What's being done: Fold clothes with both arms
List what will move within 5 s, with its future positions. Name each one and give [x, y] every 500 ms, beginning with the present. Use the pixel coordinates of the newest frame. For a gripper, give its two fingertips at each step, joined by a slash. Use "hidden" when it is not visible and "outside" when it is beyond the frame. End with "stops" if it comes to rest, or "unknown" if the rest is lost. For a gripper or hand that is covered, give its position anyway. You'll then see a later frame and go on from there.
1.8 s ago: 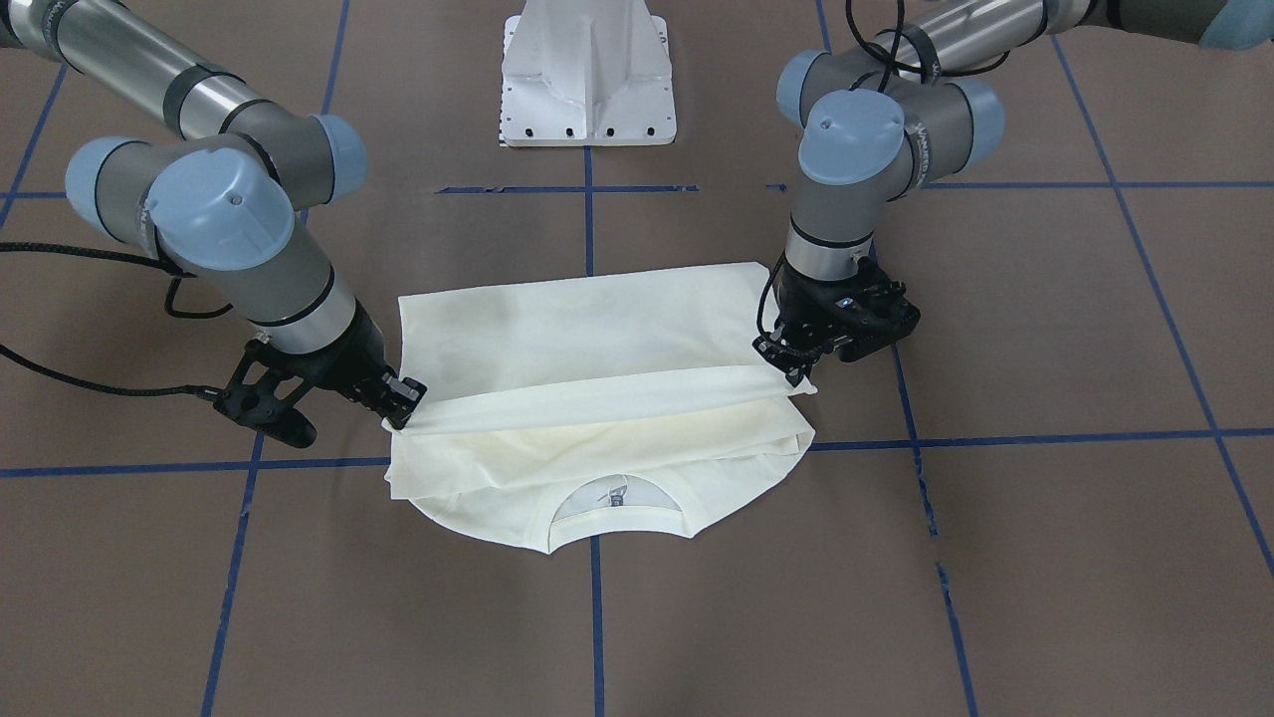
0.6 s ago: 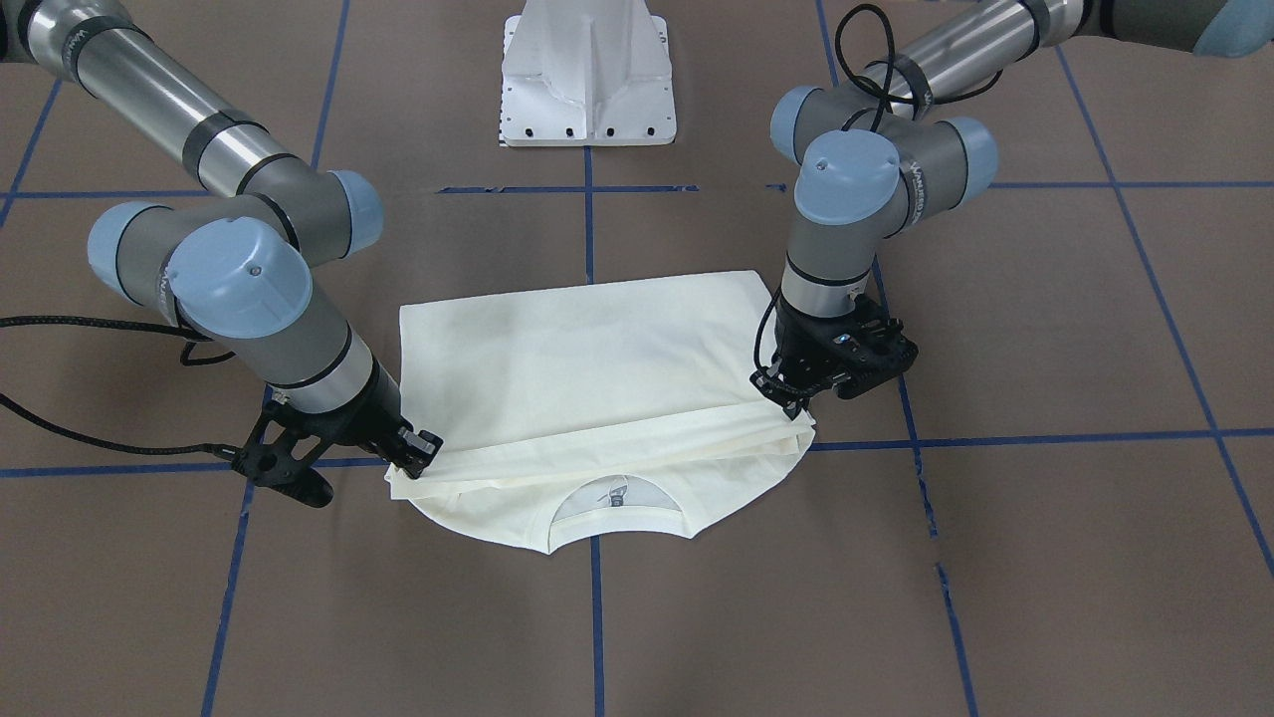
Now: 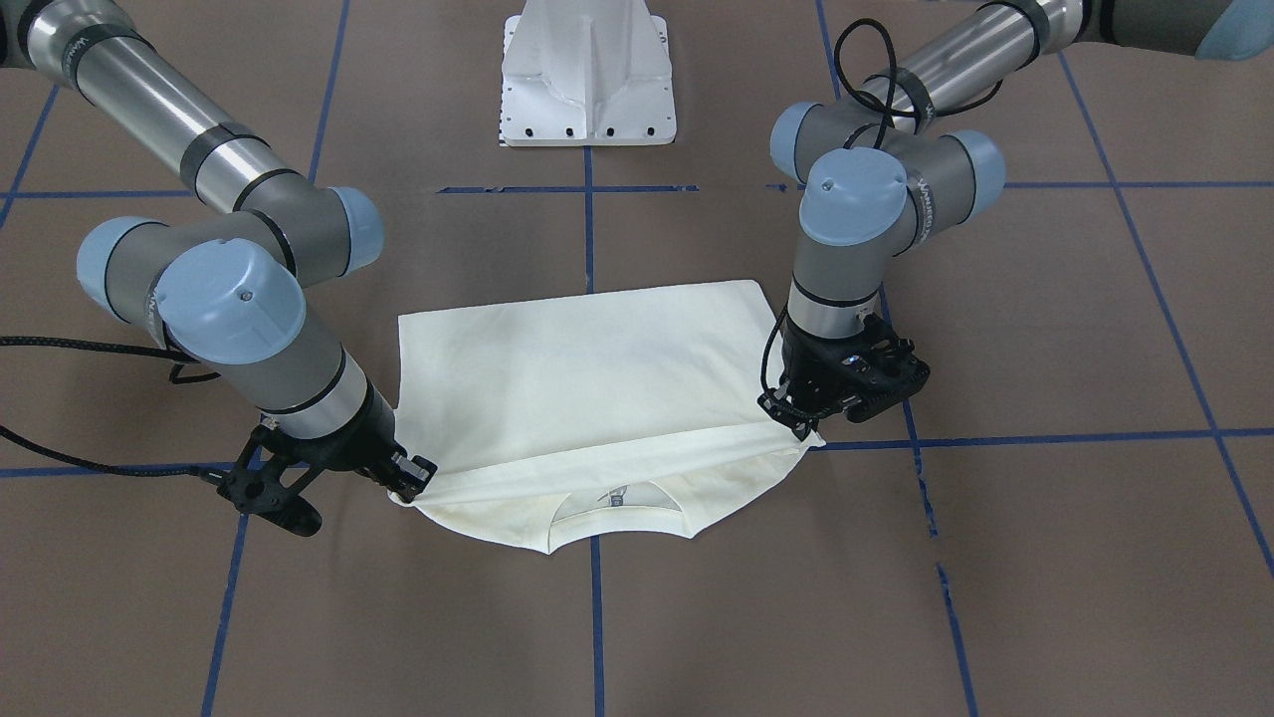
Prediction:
white T-shirt: [595, 410] [595, 412] [595, 412] [595, 412] [595, 412] [595, 412] [595, 412] [595, 412] [595, 412] [551, 365] [507, 318]
robot's left gripper: [805, 437]/[802, 438] [808, 452]/[805, 453] [799, 453]/[797, 454] [807, 447]/[786, 458] [829, 427]/[768, 459] [827, 418]/[764, 448] stops
robot's right gripper: [413, 495]/[411, 494] [413, 510]/[411, 509] [415, 510]/[413, 509] [422, 513]/[402, 503] [449, 486]/[388, 462] [446, 380]/[385, 364] [437, 352]/[381, 338] [428, 345]/[410, 341] [414, 341]/[413, 341] [408, 281]/[407, 281] [372, 180]/[371, 180]

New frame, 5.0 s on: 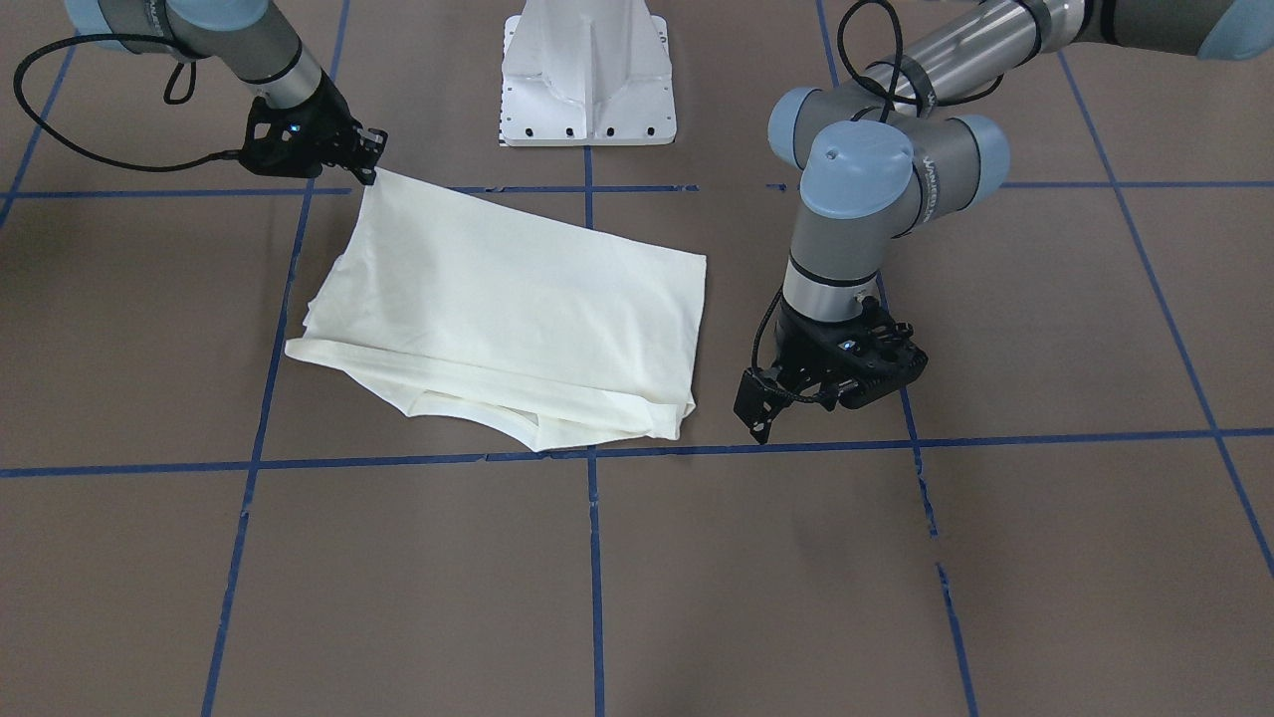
white T-shirt: [508, 319] [492, 294] [477, 270] [474, 265] [474, 265] [474, 265] [474, 265] [475, 267] [510, 301] [552, 342] [572, 372]
robot's left gripper: [823, 410]/[761, 439] [808, 399]/[745, 426] [761, 319]/[702, 340] [681, 230]/[640, 251] [671, 221]/[643, 238] [673, 227]/[651, 241] [665, 231]/[655, 238] [662, 240]/[661, 240] [699, 293]/[699, 293] [722, 404]/[721, 404] [687, 510]/[687, 510]
robot's right gripper: [374, 185]/[373, 185] [375, 111]/[369, 111] [405, 124]/[360, 125] [400, 155]/[341, 158] [397, 160]/[338, 162] [394, 161]/[335, 164] [392, 164]/[333, 166] [391, 166]/[332, 167] [389, 167]/[330, 168] [384, 174]/[326, 174] [383, 182]/[325, 180]

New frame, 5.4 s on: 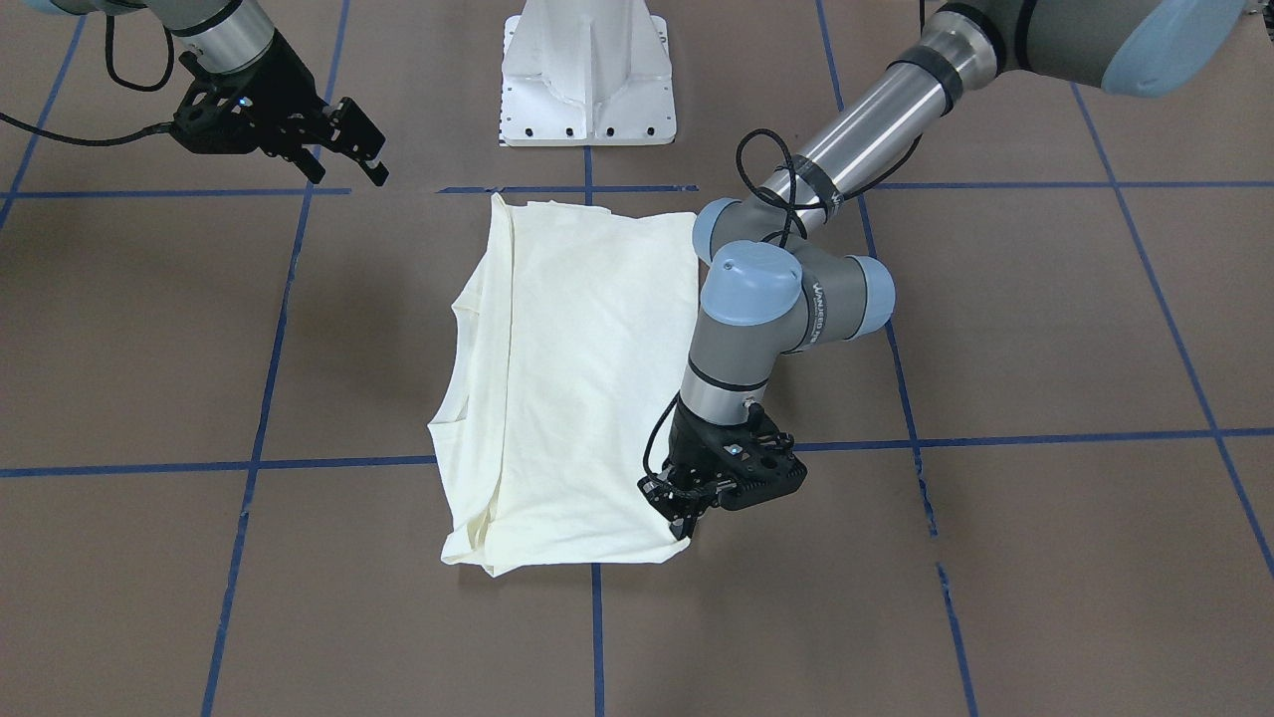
robot's left gripper: [681, 537]/[679, 537] [737, 557]/[713, 565] [767, 523]/[701, 542] [782, 436]/[716, 451] [777, 360]/[704, 369] [777, 346]/[704, 353] [775, 346]/[702, 353] [769, 344]/[697, 351] [762, 340]/[691, 347] [750, 333]/[679, 340] [745, 330]/[675, 335]
robot's right gripper: [384, 184]/[325, 182] [386, 188]/[328, 186] [407, 204]/[347, 201] [499, 230]/[433, 221] [533, 240]/[468, 236] [527, 237]/[464, 234] [516, 236]/[453, 232] [504, 237]/[441, 233] [486, 246]/[422, 240] [464, 258]/[398, 251] [443, 265]/[374, 258]

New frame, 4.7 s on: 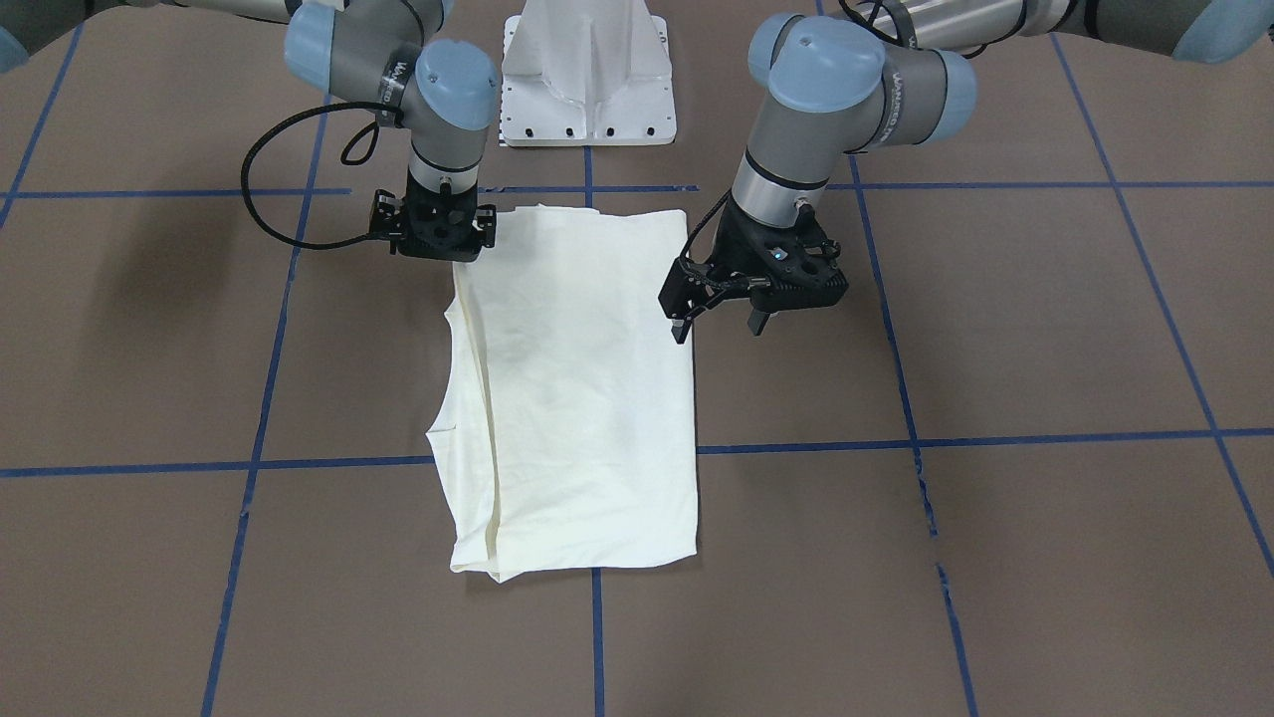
robot's left gripper: [747, 331]/[677, 338] [742, 327]/[672, 333] [737, 296]/[680, 307] [707, 235]/[658, 252] [695, 215]/[653, 232] [692, 223]/[660, 236] [685, 227]/[666, 235] [674, 225]/[673, 226] [666, 216]/[664, 216] stops
robot's right gripper: [452, 264]/[385, 257] [446, 258]/[376, 252] [477, 227]/[403, 228] [488, 218]/[414, 220] [487, 220]/[413, 221] [486, 222]/[411, 223] [484, 223]/[409, 224] [483, 222]/[408, 223] [517, 205]/[449, 197] [533, 204]/[476, 183] [541, 225]/[488, 203]

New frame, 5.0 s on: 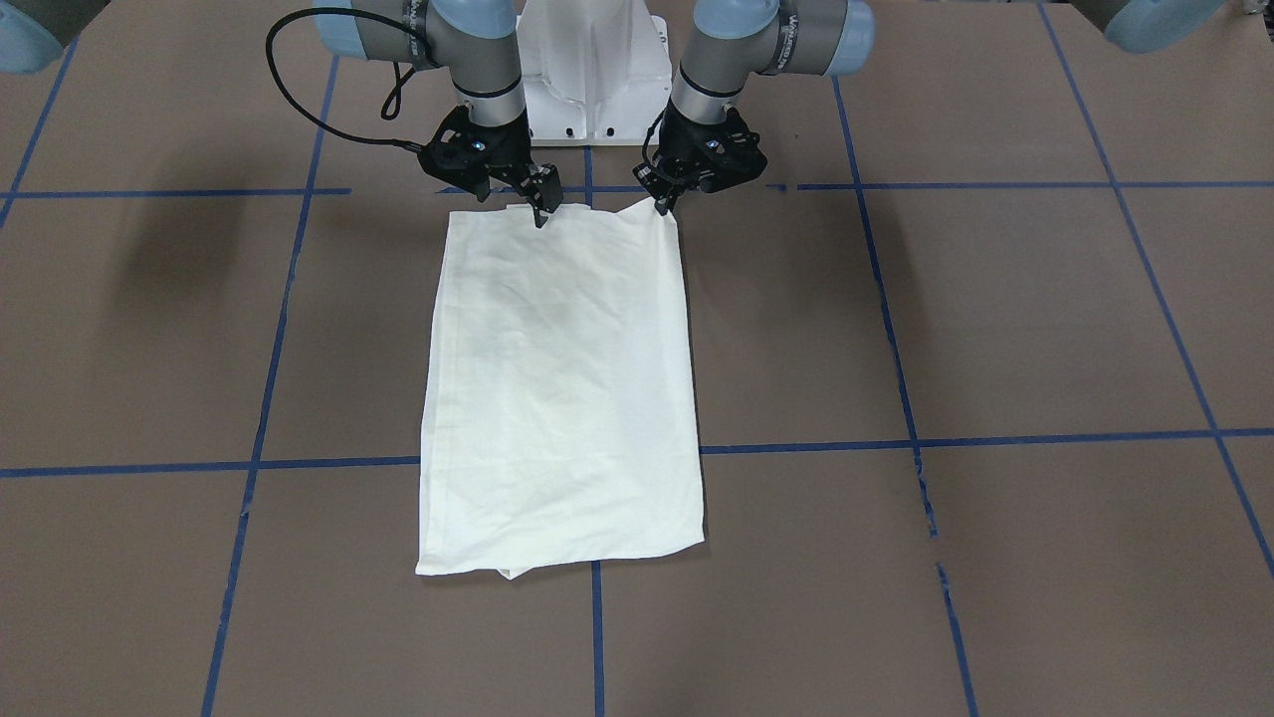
white T-shirt: [559, 390] [559, 390] [559, 390] [559, 390] [560, 389] [561, 387] [569, 368] [579, 344] [588, 330] [589, 341] [594, 373]
robot's left gripper: [662, 214]/[660, 214] [661, 213]/[659, 214] [660, 213]/[659, 213] [660, 213]/[658, 213] [660, 210]/[659, 210] [660, 209]/[658, 209] [655, 196]/[653, 197] [649, 141]/[648, 142] [655, 134]/[653, 134] [671, 193]/[670, 193] [698, 296]/[696, 297]
robot's right gripper: [540, 225]/[487, 202] [541, 233]/[489, 210] [534, 232]/[482, 209] [532, 231]/[483, 210] [522, 229]/[499, 219] [514, 228]/[512, 227] [517, 221]/[515, 220] [521, 180]/[518, 180] [525, 178]/[523, 177] [534, 242]/[531, 242] [554, 334]/[551, 333]

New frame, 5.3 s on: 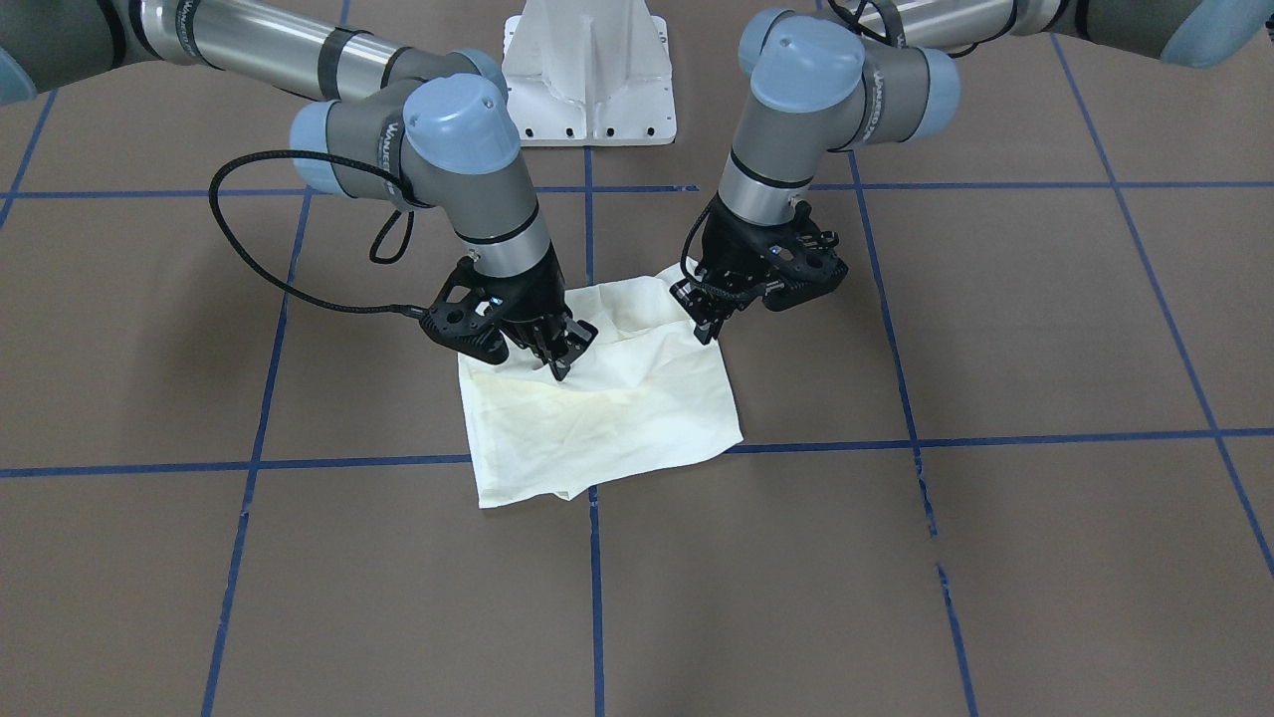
white T-shirt: [597, 390] [597, 411] [597, 427] stops
robot's left gripper: [705, 342]/[703, 343] [718, 400]/[715, 401] [717, 421]/[714, 422] [762, 471]/[731, 487] [864, 500]/[797, 532] [882, 493]/[815, 522] [883, 483]/[816, 509] stops
robot's right gripper: [562, 375]/[559, 373] [565, 425]/[562, 424] [562, 456]/[560, 455] [557, 487]/[522, 469] [582, 472]/[515, 442] [607, 422]/[538, 398] [594, 422]/[524, 404] [554, 445]/[480, 434] [539, 455]/[464, 445] [552, 444]/[478, 435] [540, 449]/[467, 440]

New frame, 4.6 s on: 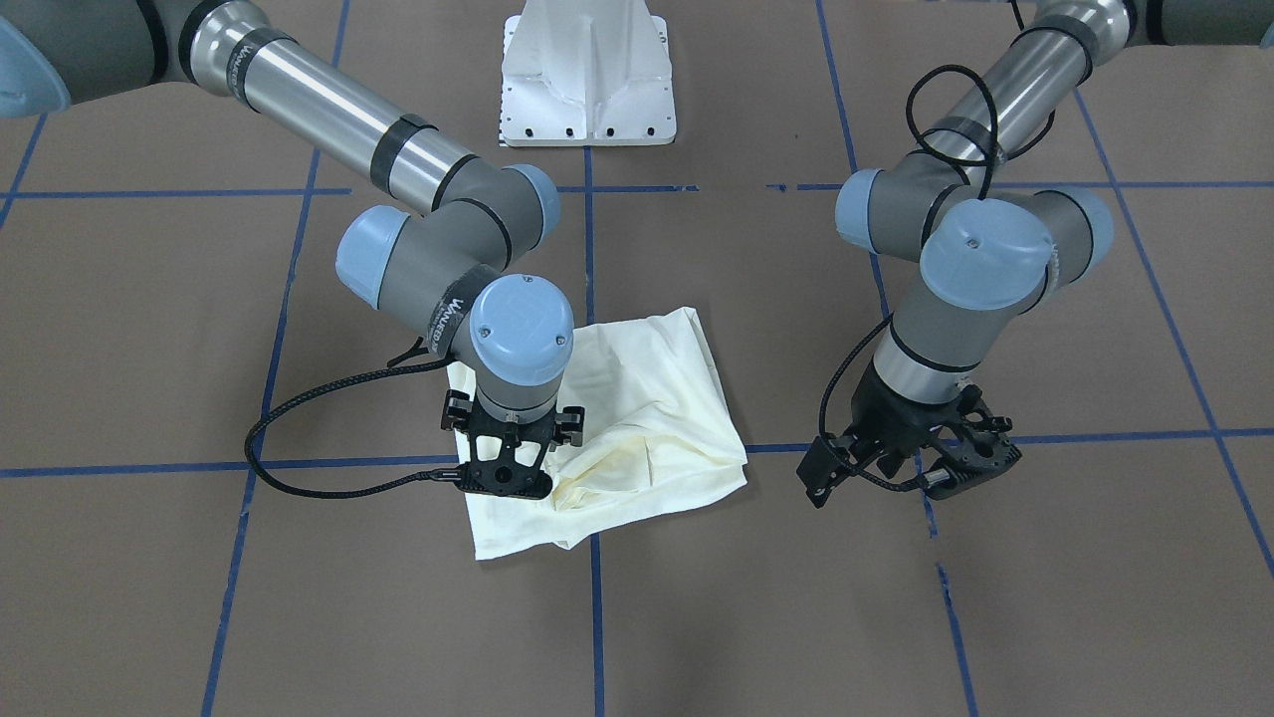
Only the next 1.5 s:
robot's left gripper: [882, 475]/[816, 500] [880, 475]/[814, 500] [871, 470]/[805, 495] [858, 458]/[791, 479]
robot's right gripper: [551, 444]/[477, 435] [538, 450]/[465, 441] [501, 487]/[426, 477] [450, 543]/[369, 533]

